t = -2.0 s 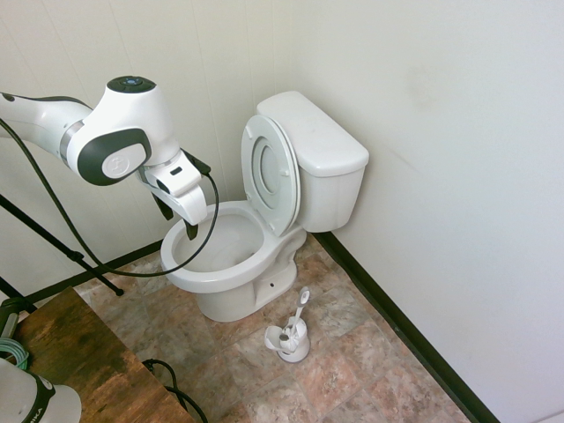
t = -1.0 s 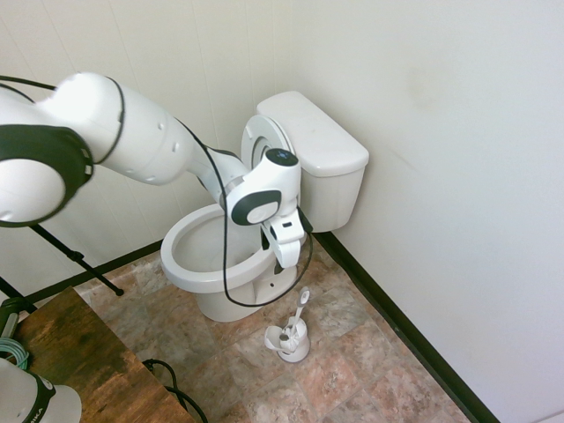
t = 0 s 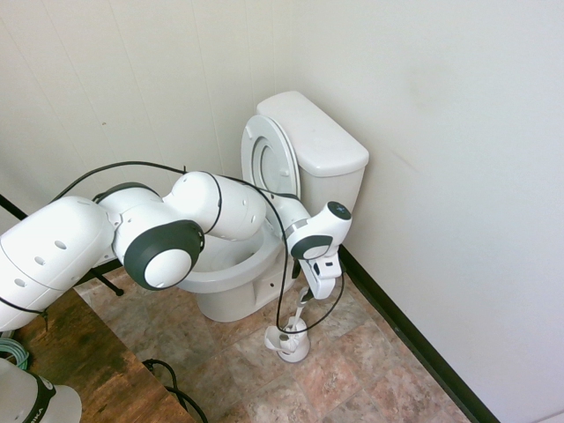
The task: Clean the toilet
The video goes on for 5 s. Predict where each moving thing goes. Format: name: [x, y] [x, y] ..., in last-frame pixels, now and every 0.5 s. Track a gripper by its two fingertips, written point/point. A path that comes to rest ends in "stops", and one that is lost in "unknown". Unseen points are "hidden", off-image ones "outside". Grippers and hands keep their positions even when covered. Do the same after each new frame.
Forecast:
white toilet brush: [294, 321] [294, 321] [294, 321] [294, 321] [294, 322] [291, 322] [287, 321] [274, 295] [250, 244] [215, 214] [212, 204]
robot gripper: [302, 302]/[293, 278] [303, 305]/[296, 283] [302, 305]/[296, 287] [301, 302]/[297, 291] [301, 304]/[299, 298] [294, 303]/[291, 297] [289, 305]/[286, 299] [270, 272]/[266, 266] [238, 208]/[233, 203] [204, 167]/[199, 164] [205, 162]/[201, 158]

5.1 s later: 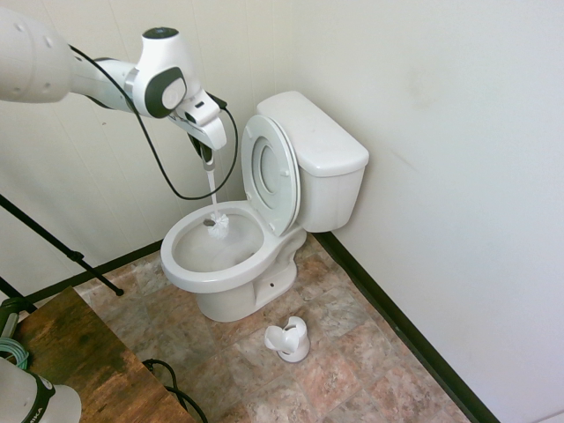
white toilet brush: [214, 202] [225, 210] [236, 217] [234, 222] [225, 232] [229, 245] [242, 248] [245, 236] [238, 223] [226, 221] [232, 236]
robot gripper: [208, 162]/[204, 159] [219, 172]/[215, 169] [229, 183]/[226, 180] [225, 188]/[222, 185] [213, 201]/[209, 198] [218, 220]/[214, 216] [238, 225]/[234, 221] [248, 207]/[244, 203] [237, 193]/[234, 189] [223, 185]/[219, 181] [230, 200]/[226, 196]

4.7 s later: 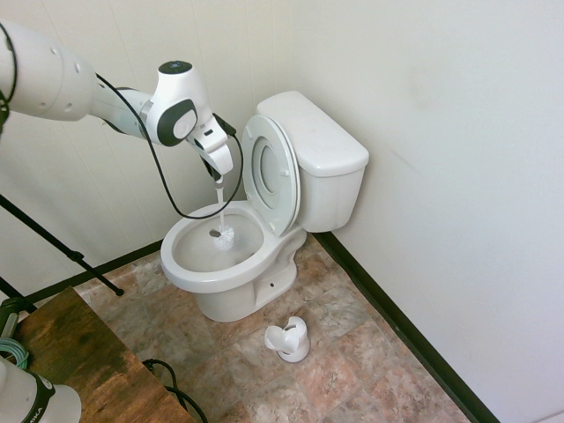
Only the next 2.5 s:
white toilet brush: [222, 219] [238, 245] [253, 270] [269, 295] [277, 307] [282, 317]
robot gripper: [218, 181]/[213, 177] [236, 209]/[232, 205] [255, 238]/[251, 233] [273, 265]/[270, 260] [285, 278]/[282, 272] [290, 290]/[287, 283]

